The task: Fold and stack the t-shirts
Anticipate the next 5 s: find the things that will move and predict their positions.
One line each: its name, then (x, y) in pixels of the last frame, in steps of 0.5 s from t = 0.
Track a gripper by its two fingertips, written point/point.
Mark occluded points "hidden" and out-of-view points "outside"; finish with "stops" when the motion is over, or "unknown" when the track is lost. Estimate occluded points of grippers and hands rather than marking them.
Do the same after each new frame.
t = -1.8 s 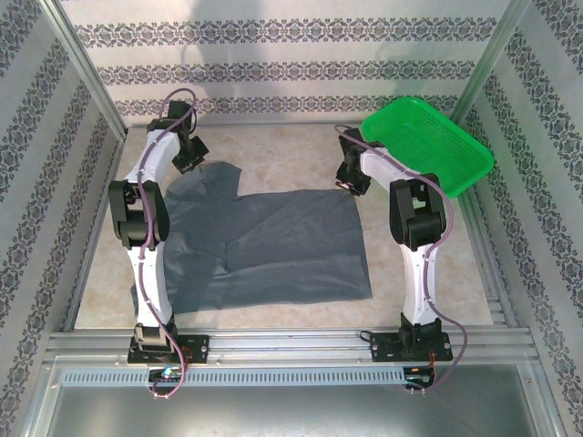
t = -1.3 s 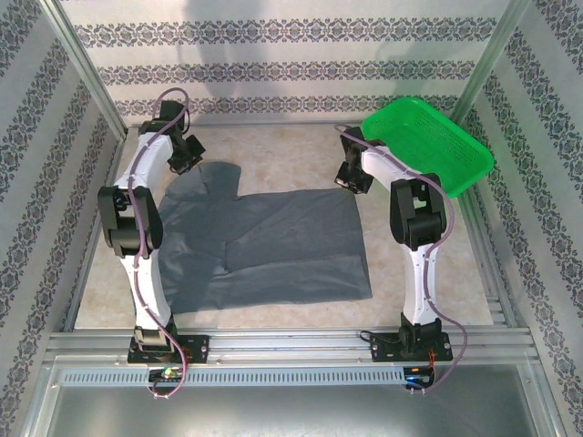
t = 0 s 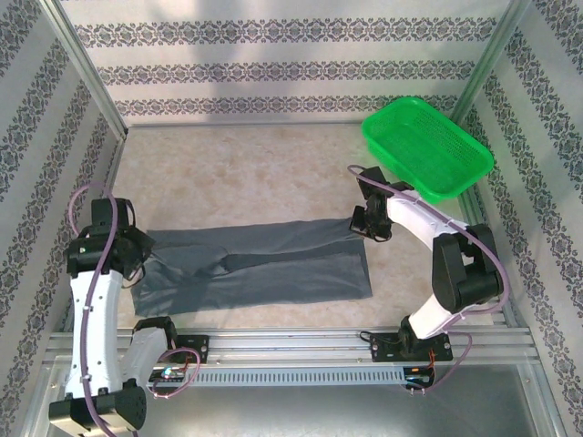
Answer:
dark gray t-shirt: (253, 266) (253, 267) (253, 268) (253, 268) (253, 268) (253, 268) (253, 268) (253, 264) (253, 255) (254, 234) (255, 219)
robot's left gripper: (141, 252)/(141, 252) (145, 269)/(145, 269) (150, 282)/(150, 281) (153, 287)/(153, 286) (159, 287)/(160, 287) (175, 299)/(176, 298) (169, 289)/(180, 270) (166, 252)/(173, 240) (191, 243)/(198, 232) (186, 194)/(196, 184) (209, 231)/(218, 229)
robot's right gripper: (362, 233)/(363, 233) (365, 243)/(365, 243) (365, 248)/(371, 249) (352, 242)/(360, 244) (357, 252)/(357, 252) (360, 253)/(361, 253) (339, 235)/(344, 236) (330, 240)/(335, 243) (327, 225)/(333, 228) (325, 176)/(335, 182) (292, 198)/(304, 204)

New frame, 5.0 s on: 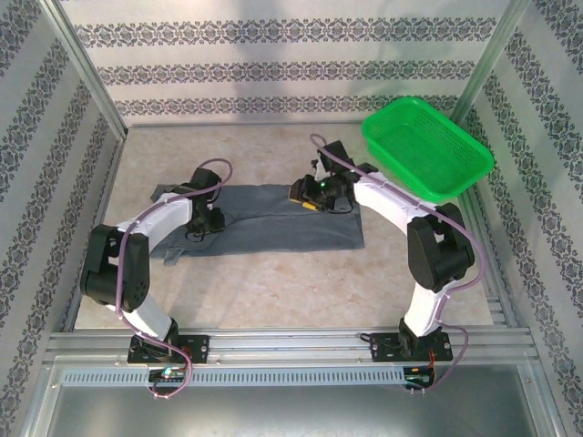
robot's left gripper: (209, 231)/(218, 229) (207, 237)/(217, 238) (210, 230)/(210, 230) (206, 214)/(207, 214) (192, 205)/(204, 207) (181, 203)/(190, 204) (192, 218)/(202, 212) (194, 219)/(201, 209) (199, 211)/(199, 211) (192, 216)/(199, 207) (192, 214)/(198, 206)
robot's right gripper: (293, 197)/(304, 203) (287, 207)/(298, 213) (288, 207)/(299, 213) (290, 207)/(300, 213) (291, 211)/(302, 217) (292, 213)/(302, 219) (289, 208)/(299, 214) stops

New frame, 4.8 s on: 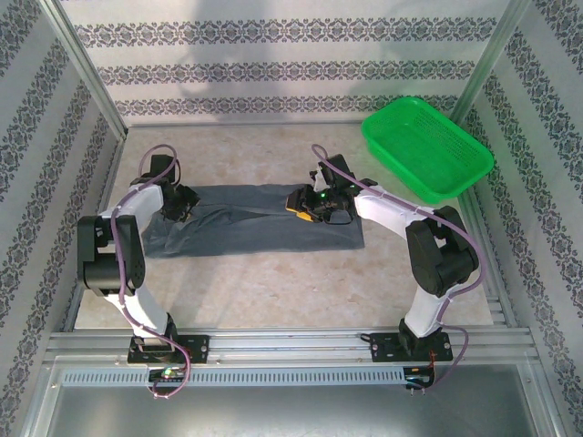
robot's left gripper: (189, 213)/(195, 204) (195, 213)/(199, 208) (199, 209)/(199, 209) (212, 221)/(212, 221) (229, 234)/(229, 233) (238, 236)/(238, 235) (214, 230)/(221, 219) (164, 231)/(173, 222) (168, 227)/(177, 220) (172, 223)/(173, 223) (164, 202)/(164, 202)
robot's right gripper: (288, 207)/(298, 214) (288, 207)/(298, 214) (288, 207)/(298, 214) (289, 207)/(299, 213) (292, 212)/(301, 218) (292, 212)/(302, 218) (291, 212)/(302, 219) (251, 200)/(262, 205) (251, 201)/(261, 206) (253, 200)/(263, 205) (258, 198)/(267, 204)

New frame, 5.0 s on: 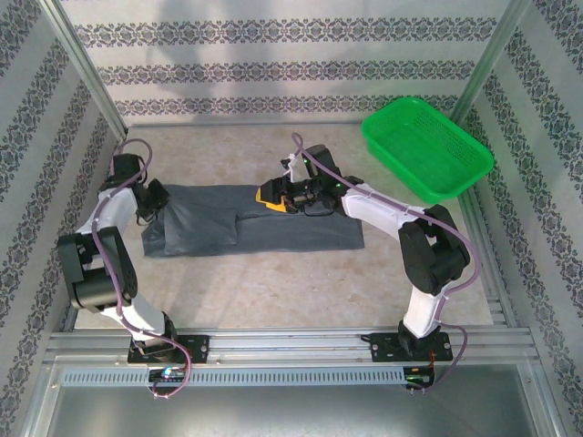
dark gray t-shirt: (255, 219) (255, 219) (255, 219) (260, 218) (286, 211) (298, 208) (300, 208) (302, 208) (302, 208) (295, 214) (293, 201)
robot's left gripper: (164, 203)/(165, 203) (161, 203)/(162, 202) (172, 218)/(178, 212) (193, 246)/(197, 239) (221, 177)/(225, 171) (271, 153)/(278, 145) (248, 214)/(258, 205) (269, 280)/(280, 273) (274, 271)/(274, 271) (263, 293)/(263, 293) (267, 228)/(267, 228)
robot's right gripper: (258, 198)/(267, 204) (268, 203)/(278, 209) (326, 190)/(331, 192) (339, 213)/(345, 215) (336, 265)/(344, 266) (302, 265)/(312, 271) (333, 275)/(348, 284) (329, 288)/(340, 293) (331, 284)/(331, 284) (328, 291)/(329, 291) (318, 223)/(318, 223)

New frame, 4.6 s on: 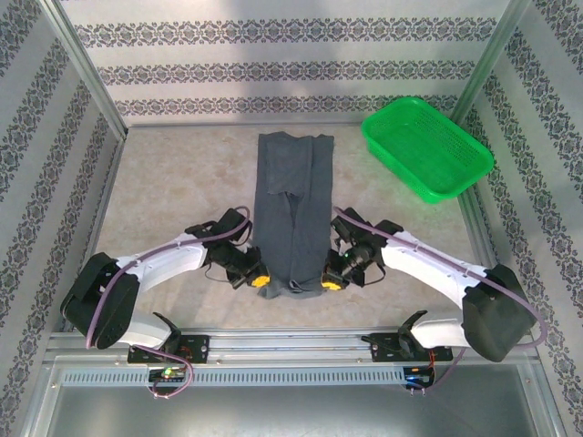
dark gray t-shirt: (293, 216) (293, 197) (292, 188) (292, 188) (291, 194) (289, 206) (286, 217) (285, 212) (285, 206) (285, 206) (238, 183)
robot's left gripper: (267, 281)/(267, 281) (265, 216)/(265, 216) (255, 197)/(263, 185) (249, 248)/(258, 234) (263, 236)/(267, 229) (261, 230)/(261, 230) (254, 256)/(255, 256) (255, 211)/(255, 211) (249, 187)/(256, 173) (290, 239)/(297, 221) (297, 219)/(297, 219)
robot's right gripper: (326, 285)/(326, 285) (318, 211)/(319, 211) (310, 173)/(321, 181) (323, 224)/(336, 233) (319, 232)/(327, 239) (324, 227)/(325, 227) (325, 260)/(326, 260) (320, 210)/(321, 210) (317, 162)/(328, 175) (328, 197)/(339, 212) (332, 198)/(342, 213)

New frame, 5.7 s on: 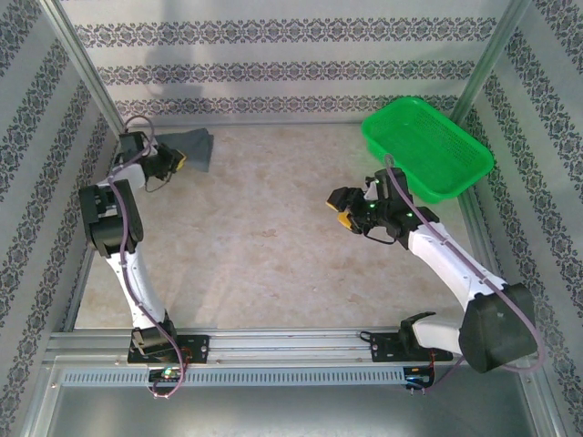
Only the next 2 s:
robot's left gripper: (184, 159)/(184, 159) (167, 181)/(176, 165) (173, 176)/(196, 153) (157, 236)/(190, 231) (151, 217)/(182, 208)
robot's right gripper: (328, 202)/(337, 216) (317, 187)/(327, 202) (348, 155)/(367, 176) (383, 209)/(417, 214) (387, 195)/(419, 199)

